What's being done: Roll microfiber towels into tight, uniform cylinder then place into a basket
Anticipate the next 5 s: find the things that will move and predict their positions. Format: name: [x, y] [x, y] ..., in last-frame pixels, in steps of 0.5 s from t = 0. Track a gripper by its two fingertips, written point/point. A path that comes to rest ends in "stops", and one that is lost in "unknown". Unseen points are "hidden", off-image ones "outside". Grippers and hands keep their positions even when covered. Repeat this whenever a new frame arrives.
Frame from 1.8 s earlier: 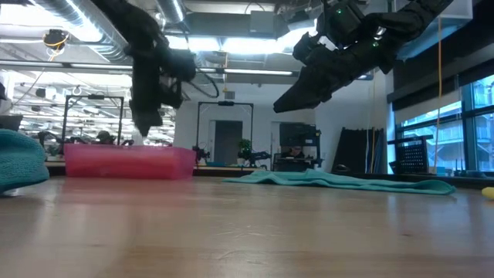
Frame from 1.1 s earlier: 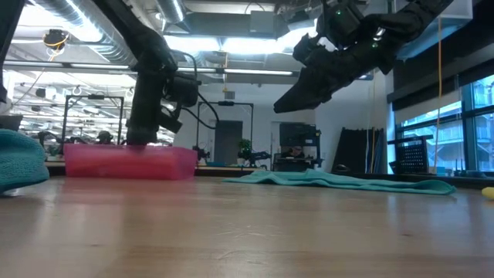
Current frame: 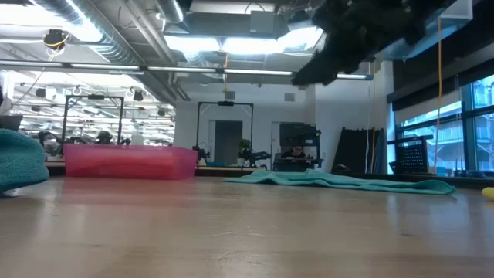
robot's left gripper: outside [224, 28]/[224, 28] [215, 48]/[215, 48] [218, 31]/[218, 31] outside outside outside outside [290, 57]/[290, 57] [300, 118]/[303, 123] [306, 142]/[310, 147]
robot's right gripper: [297, 74]/[292, 80] [337, 25]/[328, 35] [355, 63]/[351, 67] [349, 48]/[347, 53] outside [398, 2]/[392, 10] [389, 34]/[391, 38] stops

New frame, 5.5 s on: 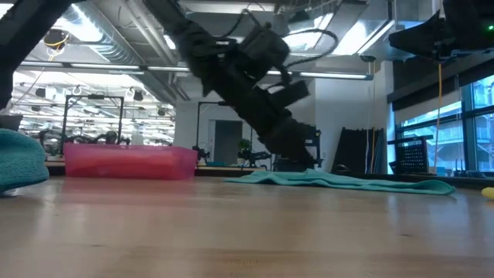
teal microfiber towel: [340, 181] [340, 181] [342, 181] [340, 181] [339, 153] [322, 127] [308, 132] [303, 135] [303, 137] [303, 137] [288, 111]
robot's left gripper: [306, 156]/[311, 162] [291, 171]/[294, 178] [294, 171]/[297, 178] [297, 181]/[297, 182] [308, 78]/[308, 78] [297, 29]/[297, 29] [290, 45]/[290, 45] [287, 49]/[287, 49] [286, 51]/[286, 51] [282, 52]/[282, 52] [255, 23]/[255, 23]
robot's right gripper: [389, 33]/[390, 38] [389, 34]/[390, 38] [389, 34]/[390, 38] [389, 34]/[390, 38] [389, 33]/[390, 38] [401, 2]/[395, 12] [380, 15]/[371, 30] [344, 107]/[347, 110] [333, 136]/[336, 139] [336, 149]/[336, 149] [344, 38]/[344, 38]

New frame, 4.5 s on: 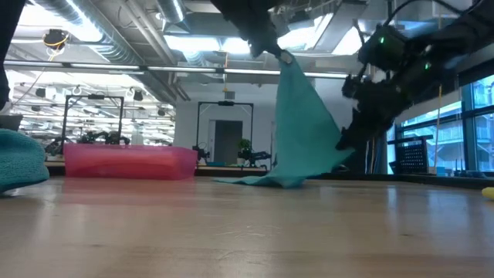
teal microfiber towel: [303, 137] [290, 109] [304, 95] [311, 92] [322, 92] [305, 105] [302, 125] [298, 145] [294, 164] [290, 184] [288, 187]
robot's left gripper: [280, 52]/[280, 52] [254, 20]/[254, 20] [230, 18]/[230, 18] outside [238, 22]/[238, 22] [221, 7]/[221, 7] [156, 28]/[156, 28] [177, 68]/[177, 68] [187, 139]/[187, 139] [196, 141]/[194, 144] [251, 88]/[250, 87]
robot's right gripper: [336, 145]/[336, 146] [345, 31]/[345, 31] [360, 30]/[360, 30] [363, 1]/[363, 1] outside [363, 41]/[363, 41] [472, 39]/[472, 39] [418, 92]/[418, 92] [363, 139]/[363, 139] [353, 159]/[352, 157] [366, 140]/[365, 135]

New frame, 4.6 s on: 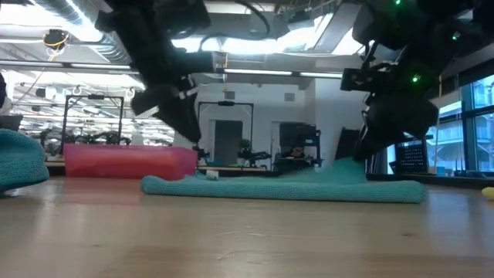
teal microfiber towel: [289, 186] [287, 187] [285, 188] [283, 189] [280, 189] [274, 187] [274, 192] stops
robot's left gripper: [199, 138]/[196, 141] [258, 88]/[256, 87] [194, 148]/[189, 149] [169, 186]/[164, 190] [184, 171]/[183, 177] [232, 146]/[233, 151] [233, 131]/[229, 137] outside [185, 124]/[169, 134] [186, 187]/[168, 201] [192, 186]/[177, 199]
robot's right gripper: [355, 158]/[354, 154] [364, 139]/[363, 135] [347, 161]/[346, 156] [357, 188]/[357, 186] [402, 194]/[401, 194] [394, 145]/[392, 147] [397, 135]/[394, 137] [408, 13]/[404, 16] [416, 9]/[412, 12] [405, 20]/[402, 22] [391, 69]/[388, 69]

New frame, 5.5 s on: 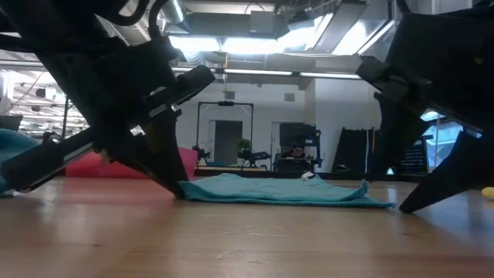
teal microfiber towel: [278, 192] [280, 190] [277, 185] [276, 175] [281, 172] [290, 184] [312, 180] [316, 185] [316, 188] stops
robot's left gripper: [186, 194]/[186, 194] [190, 191]/[190, 191] [198, 159]/[198, 159] [186, 163]/[186, 164] [108, 22]/[108, 22] [188, 153]/[188, 153] [226, 148]/[226, 148] [236, 142]/[233, 146] [235, 73]/[232, 74] outside outside
robot's right gripper: [406, 210]/[373, 181] [383, 203]/[355, 173] [371, 197]/[348, 169] [366, 193]/[364, 191] [483, 26]/[480, 27] [374, 182]/[374, 182] [383, 170]/[383, 170] [370, 169]/[370, 169] [369, 127]/[367, 130] [397, 18]/[388, 32] [412, 39]/[403, 50]

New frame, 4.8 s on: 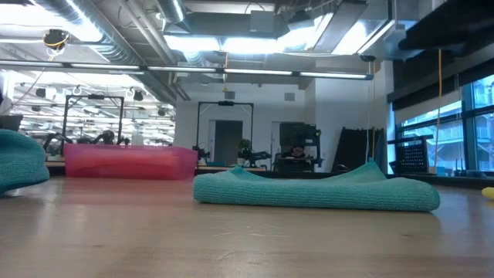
teal microfiber towel: [316, 190] [316, 190] [316, 190] [316, 190] [316, 190] [316, 190] [316, 190] [314, 190] [313, 190] [322, 173] [313, 174]
robot's left gripper: outside outside outside outside outside [210, 122]/[190, 135] [221, 162]/[193, 192] [221, 182]/[196, 211] [221, 187]/[211, 200] [218, 159]/[218, 159] [209, 147]/[209, 147]
robot's right gripper: [411, 30]/[402, 42] [409, 28]/[399, 41] [401, 38]/[391, 49] [401, 28]/[382, 36] [463, 14]/[399, 41] [465, 147]/[397, 130] [431, 210]/[390, 177] [422, 206]/[396, 184] [417, 202]/[410, 196] [428, 165]/[427, 165] [431, 173]/[430, 173]

